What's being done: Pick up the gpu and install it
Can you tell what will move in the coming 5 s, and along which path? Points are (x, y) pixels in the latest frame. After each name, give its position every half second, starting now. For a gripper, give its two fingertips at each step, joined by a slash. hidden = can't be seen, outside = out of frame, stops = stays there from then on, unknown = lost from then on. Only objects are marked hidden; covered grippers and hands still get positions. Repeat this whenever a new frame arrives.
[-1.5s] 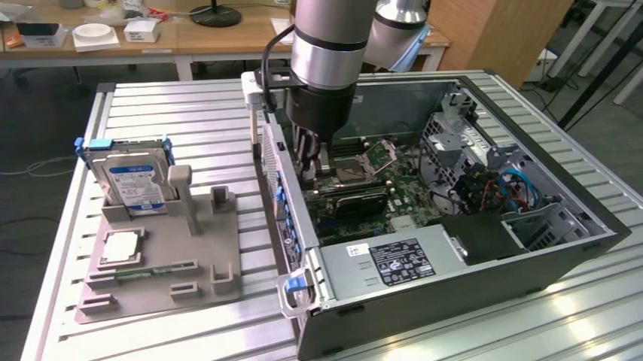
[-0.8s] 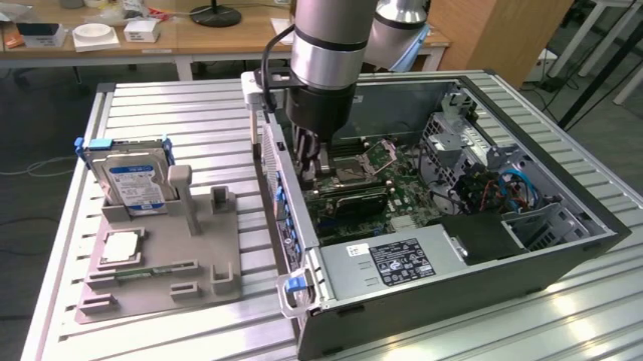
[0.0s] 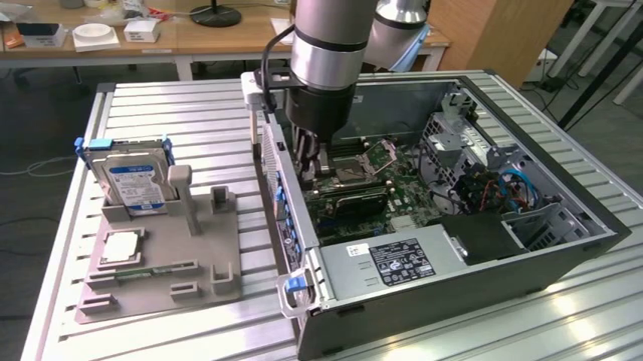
gripper: (304, 187)/(304, 188) (309, 187)/(309, 188) (316, 188)/(316, 188) (324, 188)/(324, 189) (330, 189)/(330, 189) (335, 190)/(336, 190) (341, 191)/(341, 191) (347, 190)/(347, 191) (348, 191)/(348, 192) (349, 194)/(349, 194) (348, 197)/(348, 197)

